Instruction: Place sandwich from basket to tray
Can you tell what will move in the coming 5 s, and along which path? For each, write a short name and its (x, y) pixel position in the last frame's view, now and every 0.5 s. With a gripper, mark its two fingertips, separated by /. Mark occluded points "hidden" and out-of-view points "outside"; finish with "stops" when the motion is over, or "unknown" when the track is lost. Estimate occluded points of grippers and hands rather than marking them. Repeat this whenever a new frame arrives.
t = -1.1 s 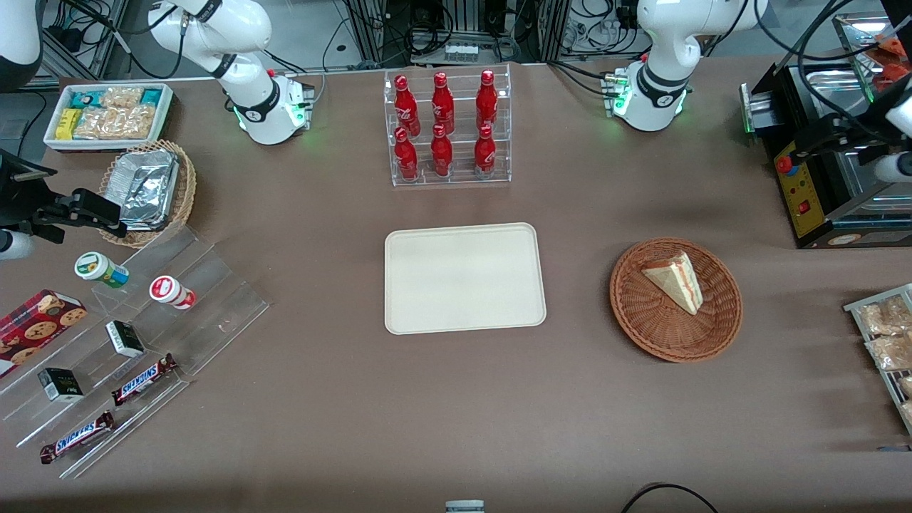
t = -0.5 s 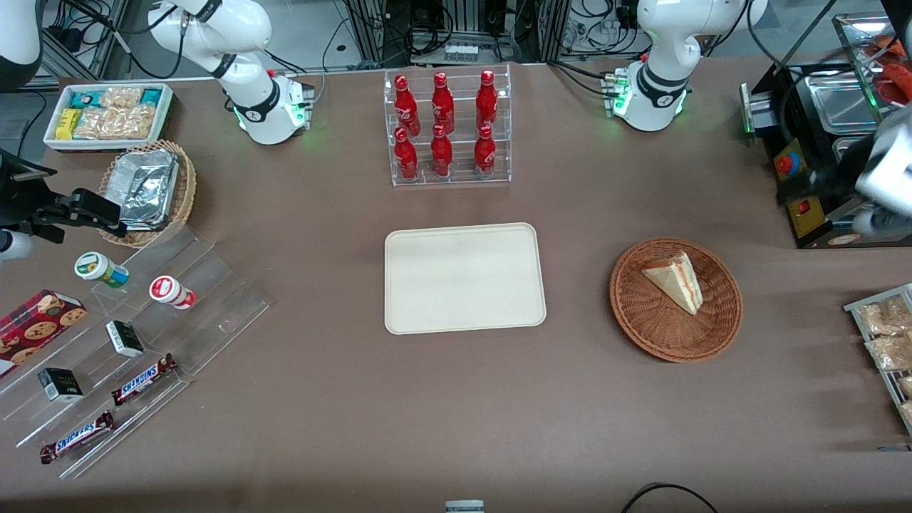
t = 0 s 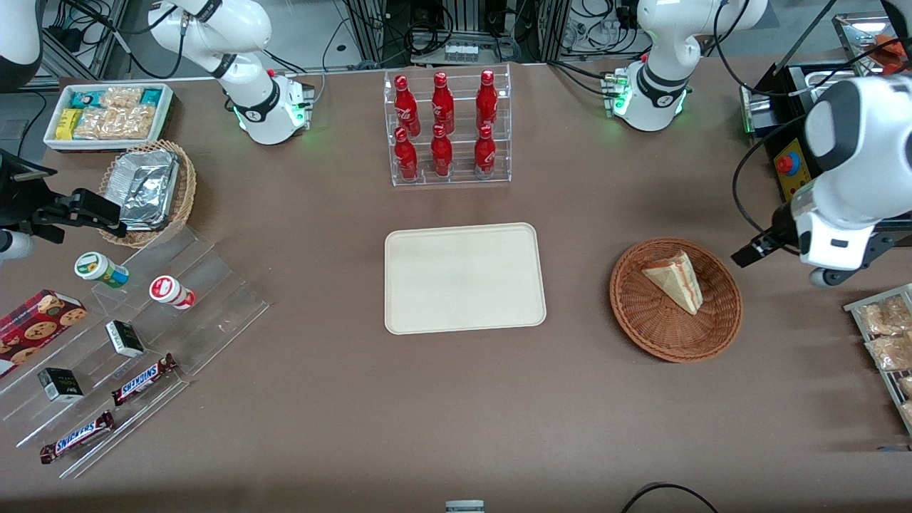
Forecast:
triangular sandwich: (677, 281) (677, 281) (677, 281) (677, 281) (688, 277) (696, 264) (615, 259) (529, 279) (474, 282) (459, 275) (461, 275)
gripper: (737, 261)/(772, 234) (686, 277)/(712, 250) (666, 275)/(692, 250) (661, 280)/(686, 257) (675, 275)/(684, 266) (707, 249)/(713, 245) (608, 235)/(616, 232) (513, 255)/(520, 253) (467, 261)/(474, 260) (459, 258)/(465, 257) (453, 258)/(466, 257)

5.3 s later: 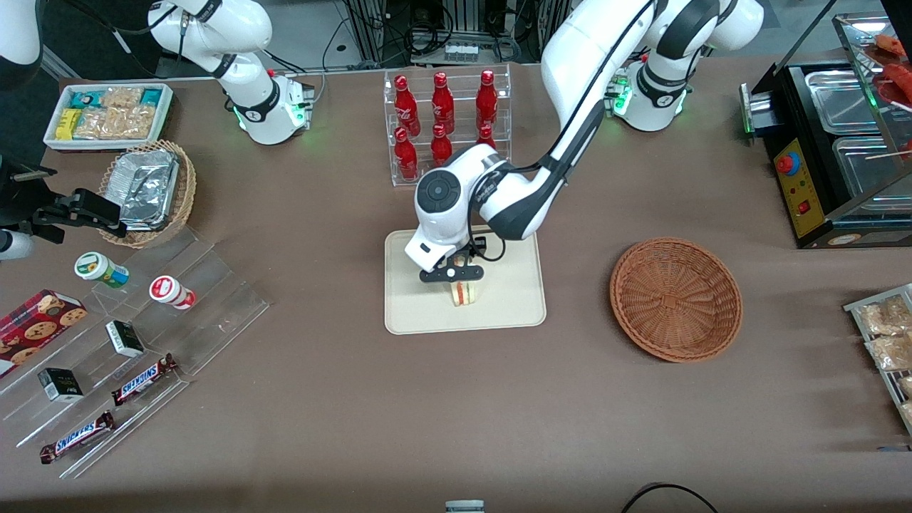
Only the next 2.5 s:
gripper: (442, 261)/(469, 258) (469, 248)/(512, 239) (580, 214)/(631, 197) (693, 181)/(752, 171) (777, 156)/(842, 153) (773, 161)/(838, 158)

